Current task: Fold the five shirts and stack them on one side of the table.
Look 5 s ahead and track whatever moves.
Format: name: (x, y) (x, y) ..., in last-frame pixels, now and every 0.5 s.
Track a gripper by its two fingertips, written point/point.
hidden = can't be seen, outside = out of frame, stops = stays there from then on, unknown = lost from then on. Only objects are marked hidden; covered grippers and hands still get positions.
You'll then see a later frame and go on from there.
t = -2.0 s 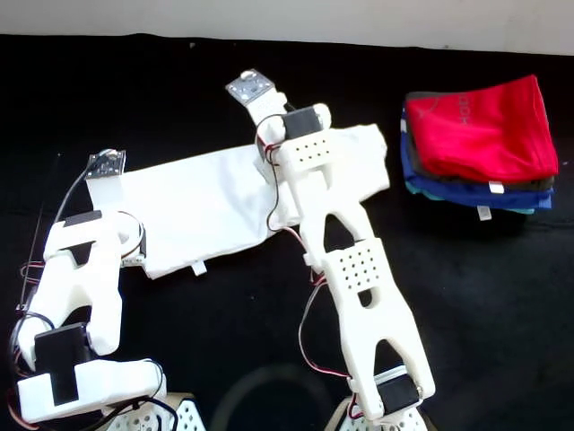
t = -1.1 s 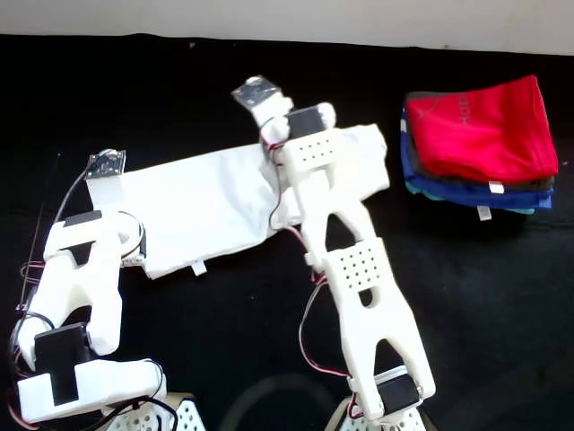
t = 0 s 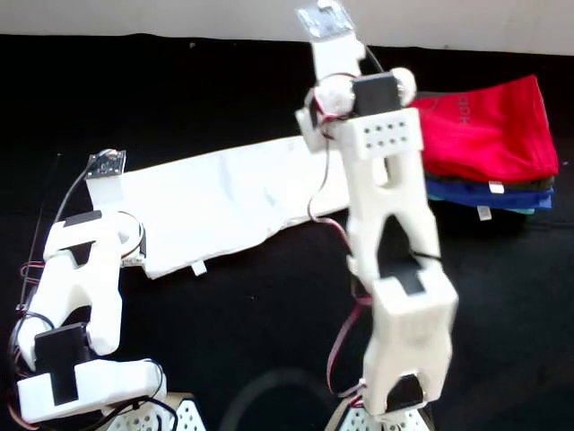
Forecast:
white shirt: (245, 196) (245, 196) (245, 196) (243, 195) (236, 193) (140, 218) (151, 210) (192, 196) (200, 197) (207, 198) (213, 198)
left gripper: (125, 244)/(135, 244) (125, 244)/(135, 244) (120, 255)/(140, 250) (119, 240)/(158, 233) (130, 231)/(146, 227) (25, 251)/(33, 248) (76, 203)/(83, 200) (205, 214)/(211, 214) (219, 202)/(228, 203) (234, 191)/(245, 193) (235, 179)/(248, 181)
right gripper: (335, 147)/(326, 150) (364, 255)/(355, 257) (363, 263)/(354, 265) stops

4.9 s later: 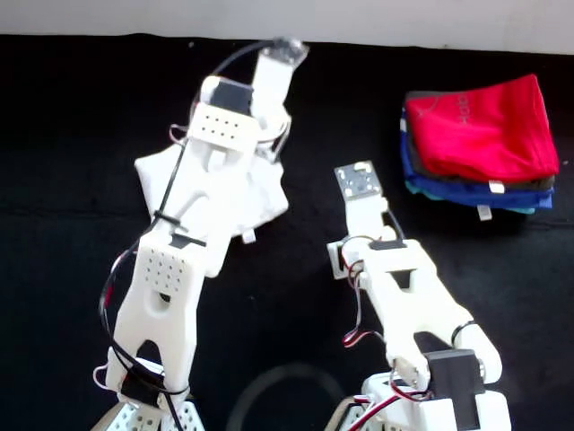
left gripper: (246, 181)/(258, 184) (201, 181)/(211, 182) (211, 183)/(220, 185) (235, 161)/(245, 164) (256, 190)/(265, 194) (260, 200)/(268, 203) (237, 189)/(246, 191) (210, 179)/(219, 180) (183, 168)/(193, 170) (171, 205)/(181, 207) (149, 242)/(159, 244)

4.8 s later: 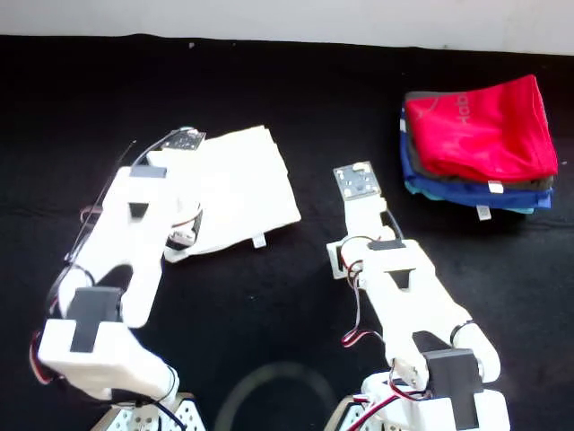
white shirt: (221, 192) (221, 192) (221, 192) (221, 192) (221, 192) (228, 189) (244, 185) (337, 146) (403, 111) (447, 120) (461, 117)
left gripper: (170, 246)/(179, 248) (117, 237)/(127, 237) (104, 286)/(114, 284) (104, 300)/(113, 297) stops
right gripper: (361, 265)/(352, 267) (361, 265)/(352, 267) (347, 236)/(334, 239) (311, 195)/(290, 199) (276, 179)/(256, 182) (278, 179)/(270, 181) (296, 173)/(288, 175) (376, 128)/(368, 129) (431, 102)/(423, 102) (490, 116)/(482, 115) (507, 112)/(498, 111)

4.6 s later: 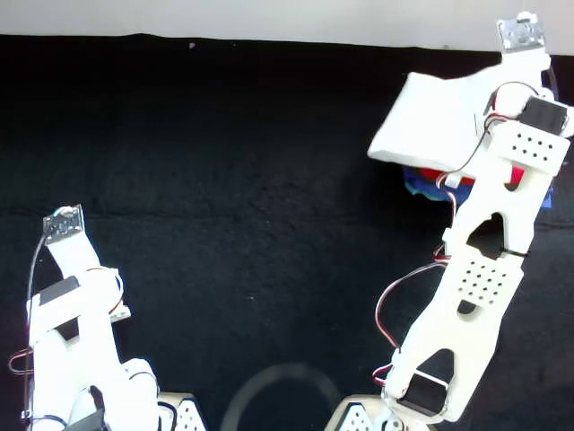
white shirt: (456, 122) (463, 116) (470, 113) (478, 111) (479, 104) (457, 97) (423, 96) (437, 105) (469, 113) (480, 120) (488, 121)
right gripper: (502, 119)/(494, 118) (508, 110)/(500, 110) (508, 109)/(500, 108) (508, 107)/(500, 107) (503, 97)/(495, 98) (480, 84)/(471, 86) (451, 86)/(442, 88) (475, 88)/(467, 90) (506, 103)/(499, 106) (518, 114)/(511, 117) (524, 114)/(516, 115)

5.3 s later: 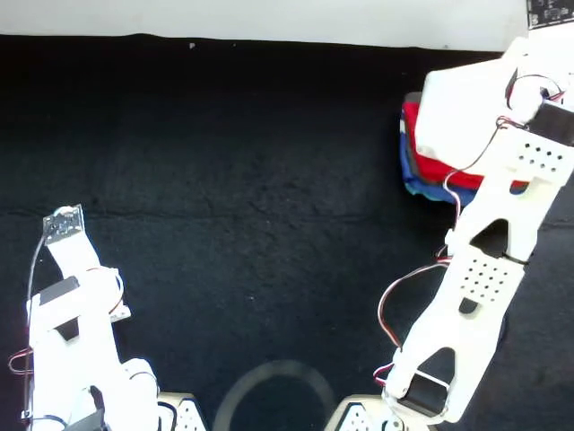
white shirt: (493, 118) (496, 126) (495, 127) (495, 129) (492, 131) (490, 135) (491, 137) stops
right gripper: (526, 106)/(518, 104) (546, 122)/(538, 119) (547, 126)/(538, 120) (548, 129)/(535, 120) (547, 130)/(525, 115) (509, 131)/(492, 126) (519, 154)/(509, 148) (523, 149)/(514, 143) (513, 121)/(505, 117) (467, 125)/(459, 125) (463, 156)/(455, 156)

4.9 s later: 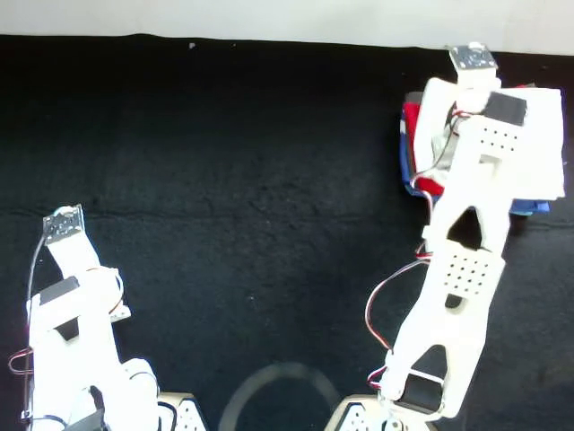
left gripper: (104, 300)/(113, 297) (104, 300)/(113, 297) (104, 300)/(113, 297) (104, 300)/(113, 297) (101, 304)/(110, 301) (115, 312)/(124, 310) (140, 322)/(149, 321) (151, 326)/(160, 326) (160, 328)/(169, 329) stops
right gripper: (461, 156)/(453, 156) (470, 156)/(462, 157) (456, 188)/(447, 189) (430, 255)/(421, 256) (409, 296)/(400, 297) (397, 305)/(388, 306) (384, 316)/(375, 318) (379, 321)/(370, 323) stops

